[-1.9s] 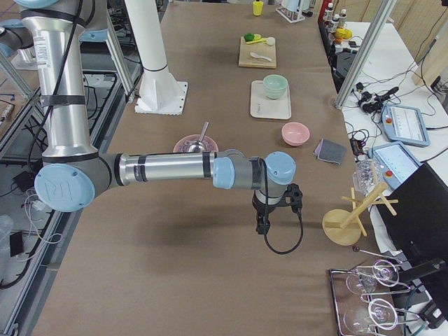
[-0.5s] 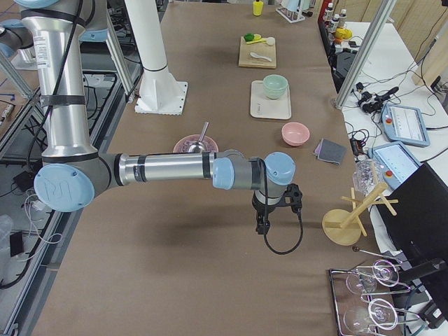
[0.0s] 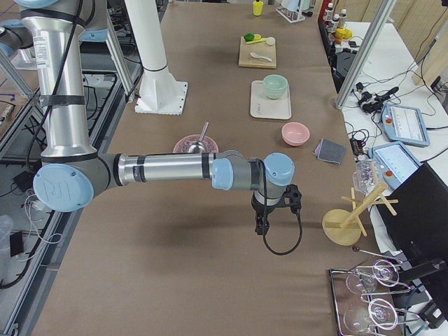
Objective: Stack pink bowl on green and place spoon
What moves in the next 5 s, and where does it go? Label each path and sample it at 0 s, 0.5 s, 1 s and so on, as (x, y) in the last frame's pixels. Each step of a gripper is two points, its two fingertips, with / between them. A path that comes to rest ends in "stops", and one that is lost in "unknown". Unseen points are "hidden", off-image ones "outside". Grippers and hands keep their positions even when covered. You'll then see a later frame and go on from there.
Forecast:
robot's left gripper: outside/(257, 4) outside/(257, 5) outside/(257, 5) outside/(257, 5) outside/(258, 5) outside/(258, 5) outside/(259, 4) outside/(264, 3) (271, 3)/(266, 8) stops
robot's right gripper: (256, 206)/(258, 230) (256, 207)/(258, 230) (256, 207)/(258, 230) (255, 207)/(258, 230) (256, 206)/(258, 230) (256, 205)/(259, 229) (256, 204)/(259, 228) (260, 194)/(264, 216) (265, 173)/(272, 194) (280, 152)/(285, 170) (285, 137)/(289, 154)

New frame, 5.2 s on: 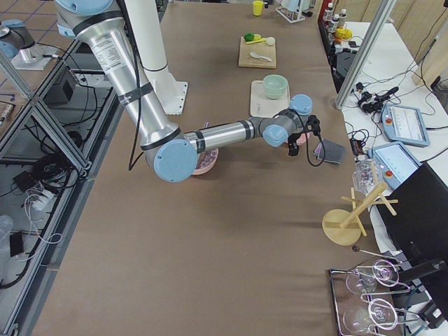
small pink bowl: (295, 134) (295, 134) (294, 134) (293, 134) (299, 123) (300, 106) (299, 85) (294, 76) (290, 73) (289, 72) (288, 71)
robot's left gripper: (271, 6)/(266, 11) (271, 6)/(266, 11) (271, 6)/(267, 11) (271, 6)/(267, 11) (270, 18)/(267, 23) (264, 45)/(261, 50) (264, 49)/(260, 55) (267, 53)/(263, 59) (266, 56)/(263, 60) (264, 58)/(262, 62) (263, 60)/(262, 62)
robot's right gripper: (286, 137)/(291, 154) (291, 135)/(295, 151) (292, 136)/(295, 151) (292, 143)/(293, 146) (299, 132)/(298, 133) (305, 119)/(305, 120) (299, 95)/(299, 96) (289, 83)/(289, 84) (289, 80)/(289, 81) stops

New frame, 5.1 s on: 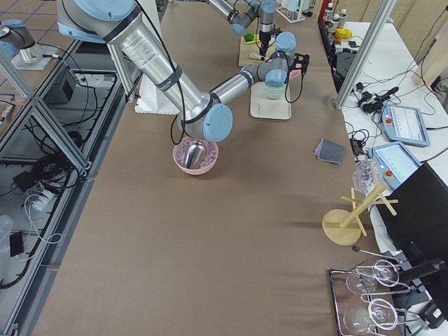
small pink bowl: (288, 71) (282, 73) (277, 75) (277, 77) stops
robot's left gripper: (263, 60)/(262, 62) (264, 58)/(263, 59) (268, 50)/(268, 50) (269, 49)/(269, 49) (269, 49)/(269, 49) (269, 49)/(269, 49) (268, 49)/(268, 49) (269, 50)/(268, 52) (267, 56)/(264, 60) stops
robot's right gripper: (286, 79)/(286, 80) (283, 79)/(283, 80) (276, 83)/(276, 84) stops

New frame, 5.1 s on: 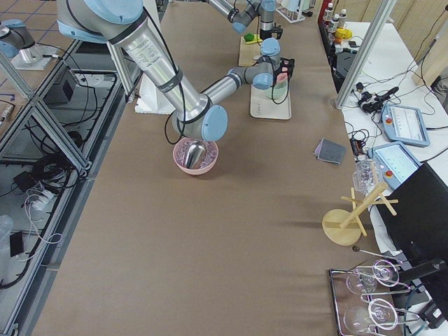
white spoon: (263, 57) (263, 57) (263, 57) (263, 57) (266, 55) (268, 53) (272, 54) (278, 64) (281, 72) (279, 75) (274, 76)
robot's left gripper: (264, 57)/(262, 61) (263, 57)/(261, 61) (262, 59)/(260, 63) (261, 60)/(260, 62) (261, 59)/(260, 61) (263, 56)/(262, 57) (268, 52)/(268, 54) (275, 61)/(275, 62) (278, 74)/(278, 76) (277, 75)/(276, 77) (273, 76)/(273, 79)
robot's right gripper: (275, 83)/(275, 83) (275, 83)/(275, 83) (275, 83)/(275, 83) (275, 83)/(275, 83) (276, 78)/(274, 86) (277, 73)/(275, 88) (277, 78)/(275, 94) (277, 95)/(278, 111) (282, 107)/(284, 123) (284, 108)/(286, 125) (286, 109)/(288, 126)

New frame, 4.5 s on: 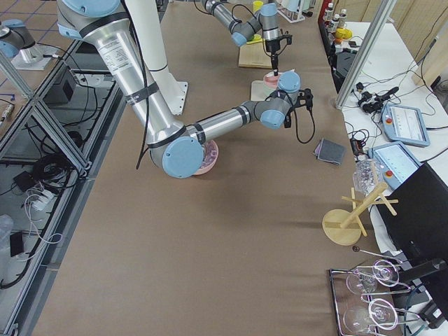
white spoon: (279, 75) (274, 76) (268, 78) stops
robot's left gripper: (276, 75)/(276, 77) (273, 76)/(273, 79) (280, 63)/(280, 66) (287, 44)/(286, 48) (287, 20)/(285, 25) (279, 7)/(276, 13) (271, 7)/(268, 14) (266, 3)/(264, 9) outside/(260, 2) outside/(256, 3) outside/(256, 2)
robot's right gripper: (284, 108)/(286, 125) (286, 109)/(288, 126) (288, 128)/(293, 146) (284, 165)/(292, 185) (280, 202)/(288, 224) (269, 221)/(277, 244) (268, 218)/(275, 241) (271, 209)/(276, 232) stops

